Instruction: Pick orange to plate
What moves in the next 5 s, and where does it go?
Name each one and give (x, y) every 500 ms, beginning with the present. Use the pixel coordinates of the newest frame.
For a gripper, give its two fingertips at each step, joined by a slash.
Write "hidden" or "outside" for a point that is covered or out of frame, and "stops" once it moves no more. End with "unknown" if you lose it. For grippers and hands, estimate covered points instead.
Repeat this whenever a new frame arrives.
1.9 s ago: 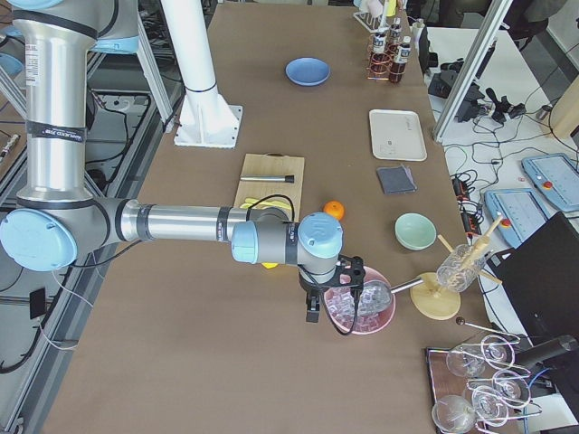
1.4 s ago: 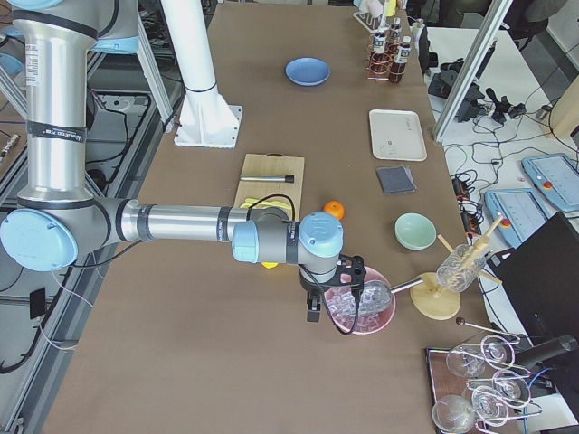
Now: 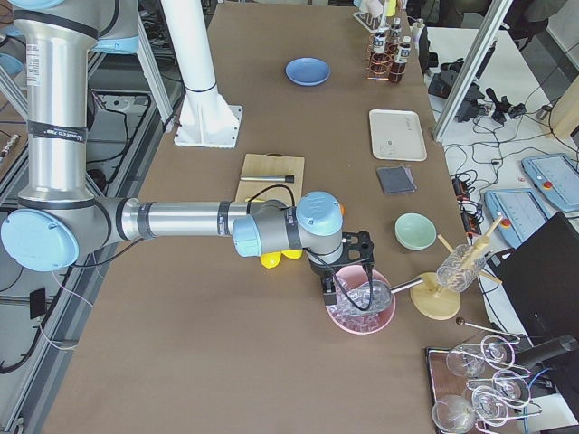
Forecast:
blue plate: (308, 71) (308, 71) (308, 71) (308, 71) (308, 71) (311, 68) (314, 65) (317, 80) (319, 102) (322, 123) (322, 124)
robot's left gripper: outside (336, 14)/(334, 18) (326, 46)/(325, 51) (318, 58)/(316, 63) (316, 63)/(315, 65) (315, 63)/(314, 64) (314, 58)/(314, 58) (325, 73)/(325, 73) (322, 103)/(322, 103) (321, 109)/(322, 109) (325, 97)/(326, 101)
robot's right gripper: (328, 266)/(331, 298) (339, 234)/(340, 262) (338, 223)/(338, 248) (337, 222)/(337, 247) (337, 221)/(337, 247) (337, 221)/(337, 247) (337, 221)/(337, 246) (337, 221)/(337, 246) (336, 221)/(336, 246) (336, 221)/(337, 246) (339, 217)/(340, 242)

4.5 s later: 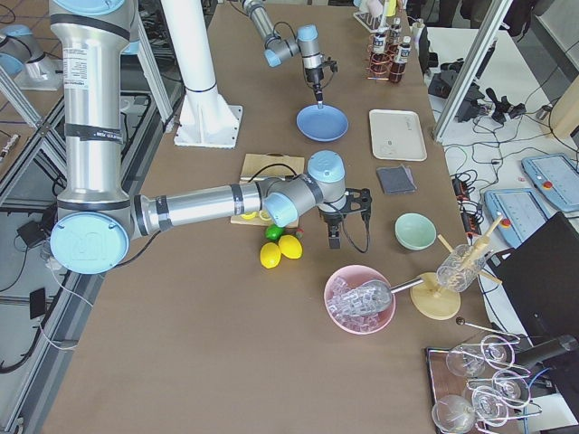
orange: hidden hidden hidden (333, 211) (333, 211) (333, 211) (333, 211) (333, 211) (333, 211) (334, 202) (334, 170)
robot's left gripper: (321, 109)/(322, 109) (325, 98)/(326, 102) (334, 54)/(333, 59) (339, 9)/(335, 15) outside outside stops
robot's right gripper: (336, 221)/(337, 246) (339, 217)/(340, 242) (347, 203)/(349, 227) (350, 189)/(351, 211) (347, 189)/(348, 210) (341, 197)/(342, 217) (338, 199)/(339, 218) (334, 200)/(335, 219) (332, 202)/(333, 221) (332, 206)/(333, 221) (336, 176)/(336, 191)

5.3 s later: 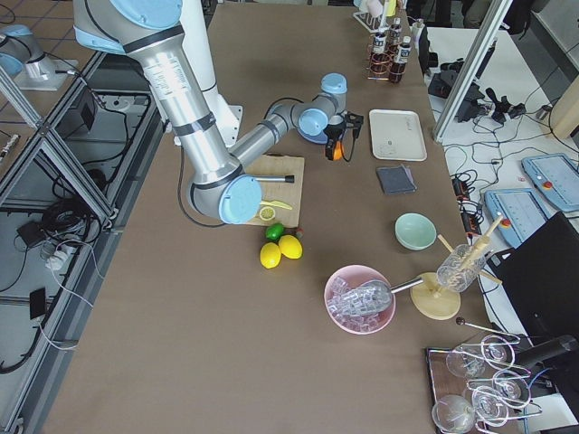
orange: (334, 150) (322, 131) (315, 119) (317, 121) stops
robot's right gripper: (335, 146)/(330, 159) (324, 121)/(318, 131) (316, 119)/(310, 128) (320, 120)/(314, 130) (322, 121)/(316, 131) (342, 117)/(337, 130) (360, 157)/(362, 174) (349, 227)/(358, 252) (315, 281)/(323, 313) (302, 295)/(307, 329) (301, 296)/(306, 330)

